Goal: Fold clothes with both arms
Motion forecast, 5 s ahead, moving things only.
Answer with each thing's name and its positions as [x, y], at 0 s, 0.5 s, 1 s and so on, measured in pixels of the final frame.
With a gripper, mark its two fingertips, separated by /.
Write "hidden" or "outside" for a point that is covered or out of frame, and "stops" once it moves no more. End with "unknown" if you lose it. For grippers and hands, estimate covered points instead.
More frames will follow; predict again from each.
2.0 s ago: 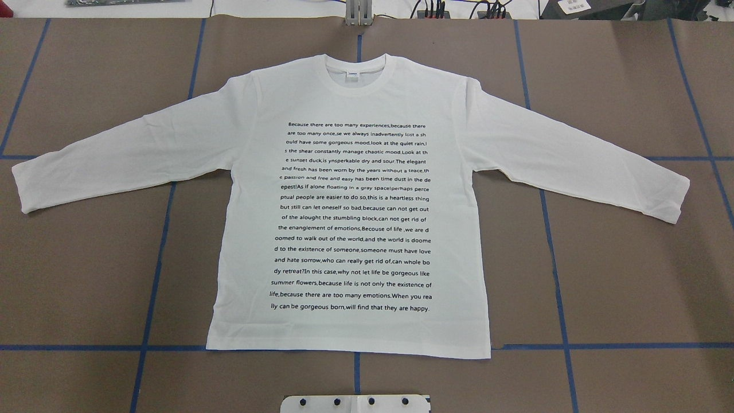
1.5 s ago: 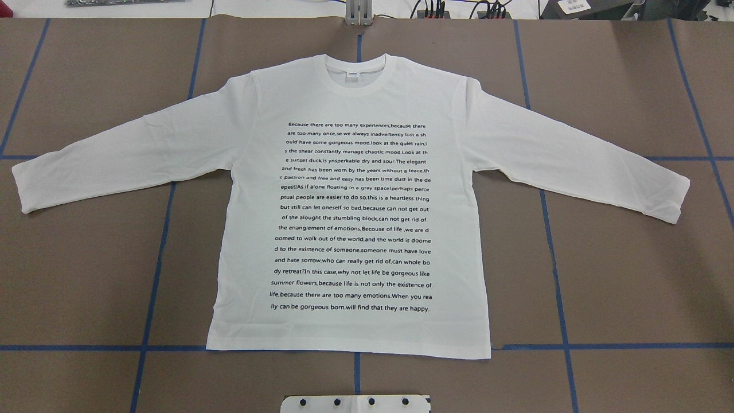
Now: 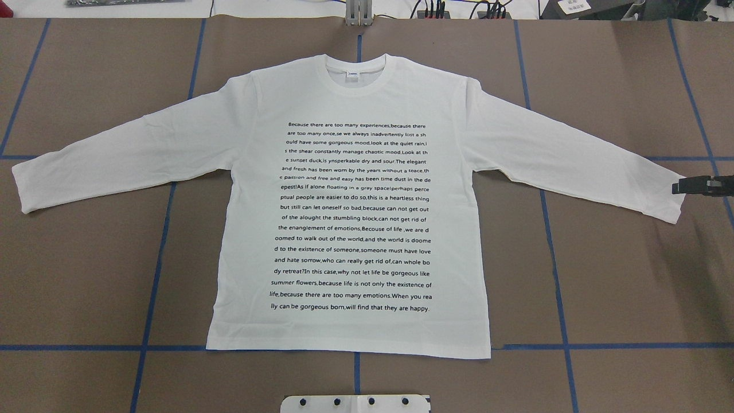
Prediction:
white long-sleeve shirt: [351, 197] [351, 197] [351, 197] [351, 197] [350, 197] [344, 198] [335, 200] [327, 202] stops
robot's right gripper: [673, 189]/[710, 191] [661, 204]/[696, 205] [657, 212]/[687, 212] [661, 213]/[668, 213] [657, 199]/[659, 198] [618, 132]/[620, 132] [514, 76]/[516, 76] [392, 68]/[394, 69] [296, 85]/[298, 85] [257, 101]/[278, 107] [257, 97]/[304, 111]

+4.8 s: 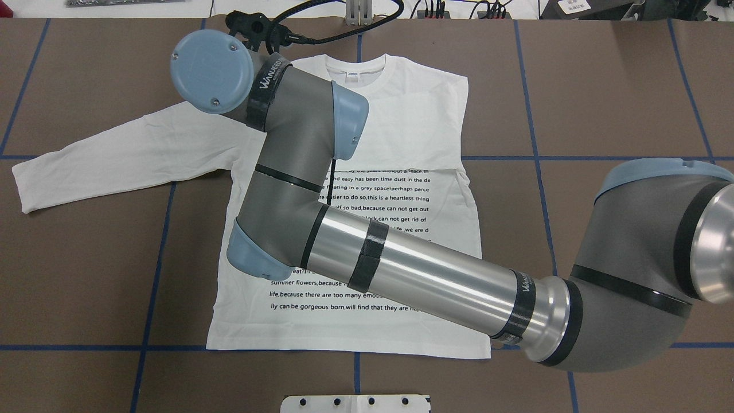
white long-sleeve shirt: [321, 203] [321, 203] [321, 203] [321, 203] [321, 203] [321, 203] [321, 203] [321, 203] [325, 203] [335, 204] [343, 206]
robot's left gripper: outside outside outside outside outside/[25, 192] [18, 197]/[44, 206] [23, 202]/[44, 209] [32, 206]/[35, 207] [52, 186]/[53, 186] [120, 128]/[121, 128] [232, 72]/[232, 72]
robot's right gripper: [245, 100]/[282, 110] [307, 88]/[352, 103] [443, 67]/[492, 71] [595, 73]/[642, 66] [676, 89]/[720, 79] stops

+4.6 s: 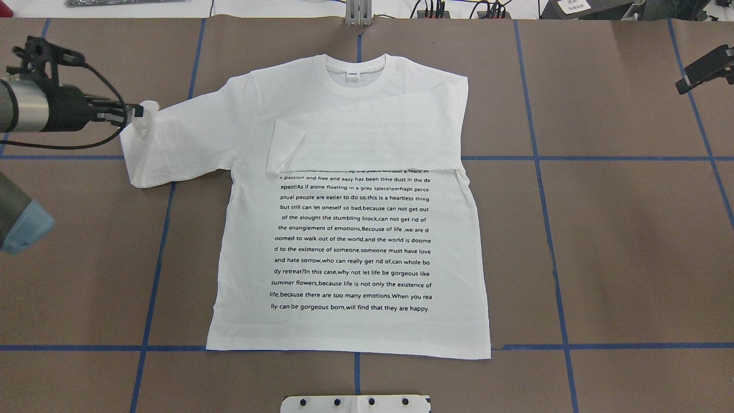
white long-sleeve shirt: [337, 204] [345, 206] [350, 209] stops
robot's left gripper: [146, 108]/[146, 109] [259, 72]/[260, 72] [350, 97]/[350, 97] [402, 144]/[402, 144] [421, 163]/[423, 163] [399, 163]/[430, 168] [332, 148]/[373, 163] [238, 125]/[273, 150] [203, 125]/[235, 152] stops
robot's right gripper: [680, 89]/[725, 80] [680, 90]/[724, 81] [680, 90]/[725, 82] [680, 90]/[725, 82] [680, 91]/[725, 82] [669, 88]/[715, 82] [573, 96]/[620, 96] [477, 135]/[523, 139] [406, 147]/[449, 154] [377, 154]/[403, 159] [369, 165]/[391, 170]

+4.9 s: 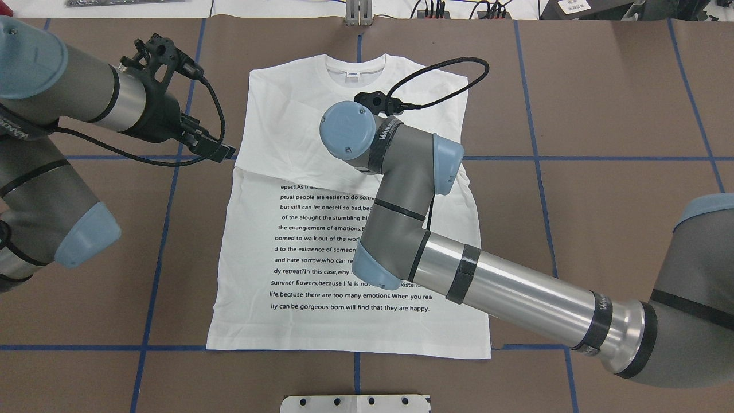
robot's left gripper: [199, 127]/[232, 153] [198, 127]/[230, 153] [197, 127]/[229, 154] [196, 127]/[229, 154] [197, 127]/[229, 154] [197, 127]/[230, 153] [198, 128]/[231, 153] [198, 128]/[232, 153] [199, 130]/[232, 155] [190, 131]/[225, 155] [173, 163]/[213, 184]
robot's right gripper: [369, 163]/[393, 168] [369, 167]/[388, 171] [371, 162]/[389, 165] [370, 164]/[388, 167] [370, 168]/[384, 171] [379, 166]/[379, 166] [402, 156]/[402, 156] [458, 165]/[458, 165] [463, 161]/[469, 160] [444, 165]/[482, 168] [450, 225]/[499, 234]

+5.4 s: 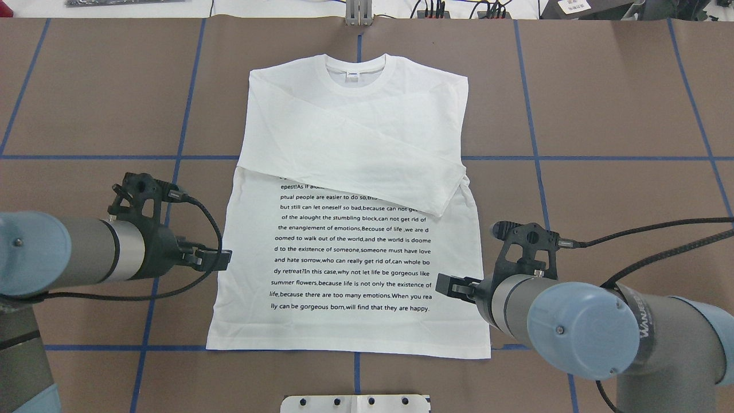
robot's left gripper: [186, 243]/[229, 255] [194, 303]/[237, 311] [205, 329]/[231, 333] [207, 333]/[228, 336] [218, 334]/[218, 334] [222, 329]/[222, 329] [224, 327]/[224, 327] [225, 325]/[225, 325] [225, 323]/[225, 323] [222, 323]/[222, 323] [216, 322]/[216, 322]
robot's right gripper: [449, 282]/[500, 293] [449, 295]/[500, 306] [450, 295]/[500, 306] [450, 295]/[501, 306] [451, 296]/[502, 306] [457, 297]/[507, 307] [462, 300]/[499, 307] [464, 324]/[492, 328] [470, 342]/[497, 345] [474, 348]/[494, 350] [481, 349]/[482, 349]

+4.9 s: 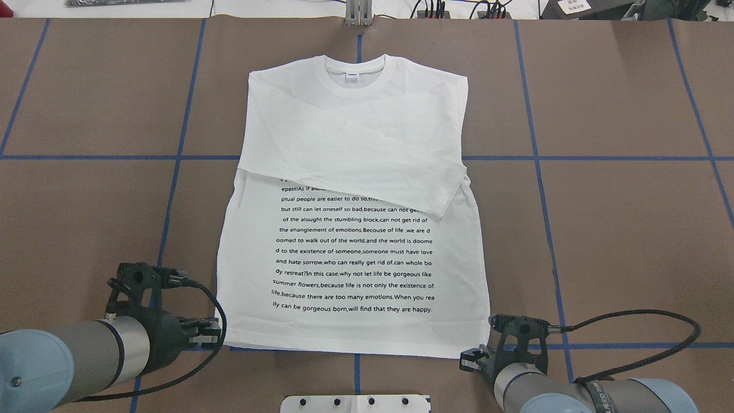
white long-sleeve shirt: [353, 211] [355, 220] [365, 263] [364, 242] [364, 198] [362, 187] stops
robot's left gripper: [217, 322]/[217, 322] [215, 323]/[216, 323] [184, 358]/[184, 358] [200, 295]/[200, 295] [203, 143]/[204, 143] [230, 109]/[231, 109] [243, 105]/[243, 105] [236, 107]/[254, 113] [215, 163]/[254, 174] [220, 219]/[258, 227] [232, 237]/[264, 243]
robot's right gripper: [482, 349]/[483, 350] [488, 345]/[490, 345] [543, 367]/[545, 367] [534, 284]/[536, 285] [516, 180]/[518, 181] [489, 138]/[490, 138] [476, 127]/[478, 128] [476, 114]/[501, 117] [490, 114]/[535, 115] stops

